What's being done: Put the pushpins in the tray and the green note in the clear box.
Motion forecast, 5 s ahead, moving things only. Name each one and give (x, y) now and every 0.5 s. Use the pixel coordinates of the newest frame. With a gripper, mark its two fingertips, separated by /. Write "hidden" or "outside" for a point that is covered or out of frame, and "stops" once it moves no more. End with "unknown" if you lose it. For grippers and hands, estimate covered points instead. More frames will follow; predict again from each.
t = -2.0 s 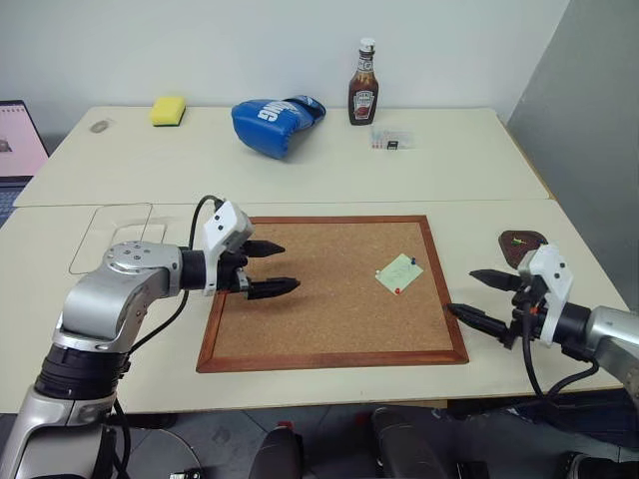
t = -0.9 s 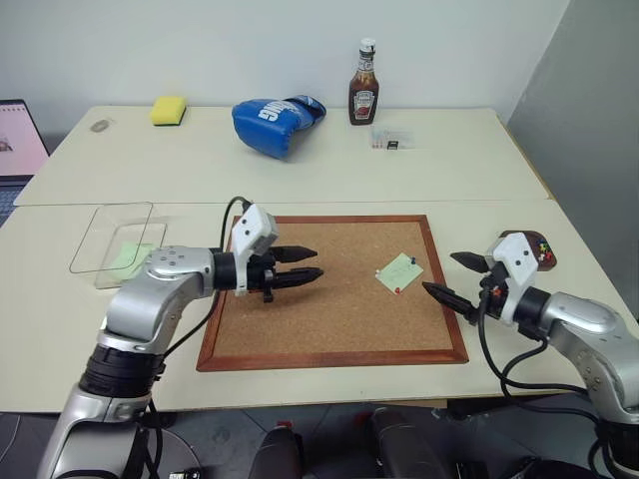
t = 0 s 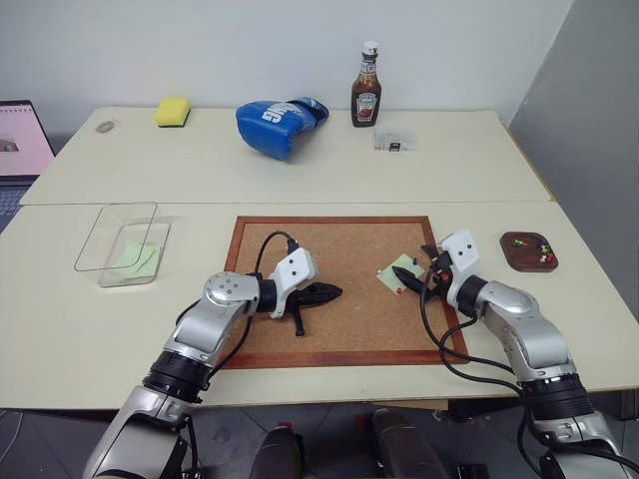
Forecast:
blue pushpin: (413, 260) (413, 260) (413, 260) hidden hidden hidden hidden hidden hidden (516, 245) (516, 245)
right gripper: (419, 246)/(391, 266) (410, 254)/(400, 262) (410, 255)/(408, 258) (406, 232)/(404, 235) (483, 235)/(479, 237) (524, 237)/(520, 239) (525, 237)/(515, 239) (543, 222)/(509, 224) (465, 210)/(439, 226) (397, 264)/(381, 289) (393, 285)/(386, 296)

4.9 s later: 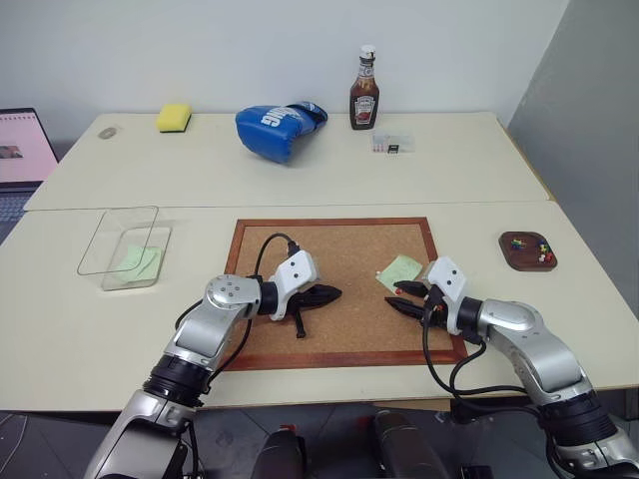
red pushpin: (398, 290) hidden hidden hidden hidden hidden hidden hidden (533, 246) stops
right gripper: (393, 284)/(384, 298) (393, 285)/(391, 288) (443, 243)/(441, 246) (503, 234)/(500, 237) (533, 241)/(529, 243) (538, 242)/(526, 243) (547, 233)/(520, 233) (515, 226)/(482, 232) (423, 240)/(398, 261) (381, 262)/(368, 277) (376, 268)/(373, 271)

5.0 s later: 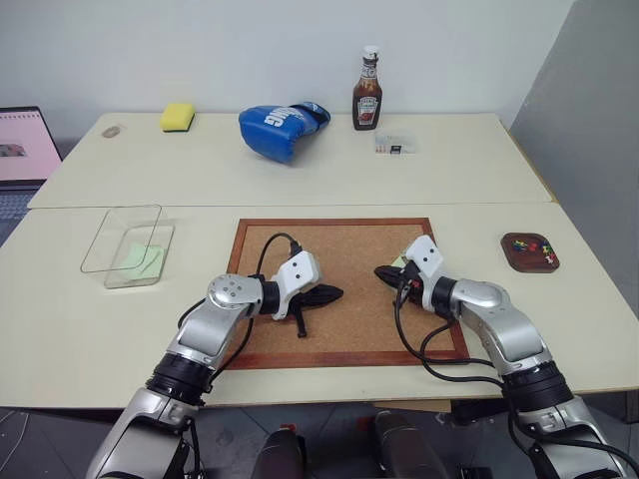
right gripper: (376, 268)/(373, 271) (381, 235)/(379, 237) (471, 222)/(468, 225) (521, 234)/(517, 236) (529, 251)/(525, 253) (528, 254)/(524, 256) (532, 244)/(517, 248) (537, 224)/(507, 230) (541, 204)/(496, 212) (437, 238)/(408, 260) (416, 256)/(395, 274)

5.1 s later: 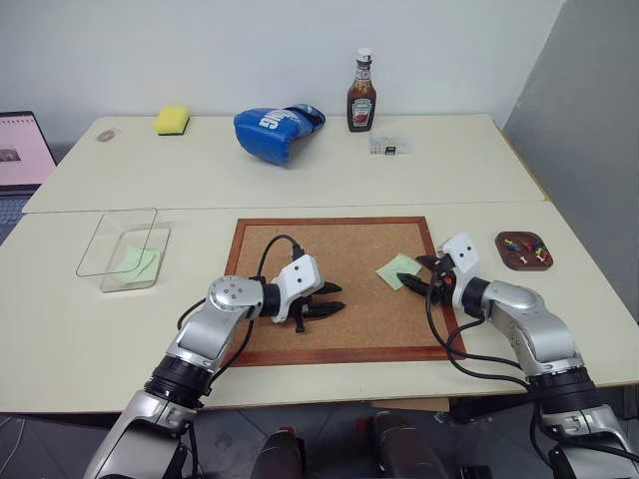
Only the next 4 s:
green paper note: (400, 271) (394, 273) (382, 263) (358, 265) (344, 267) (338, 260) (287, 249) (189, 241) (136, 237)
left gripper: (342, 288)/(345, 304) (342, 288)/(345, 304) (328, 258)/(338, 279) (340, 254)/(351, 273) (348, 262)/(355, 274) (344, 262)/(347, 264) (289, 245)/(293, 247) (179, 224)/(183, 225) (115, 213)/(121, 212)
right gripper: (415, 258)/(396, 274) (406, 261)/(404, 264) (396, 246)/(393, 249) (371, 244)/(368, 248) (357, 245)/(353, 249) (358, 240)/(351, 252) (349, 222)/(334, 250) (317, 200)/(298, 237) (302, 187)/(279, 229)

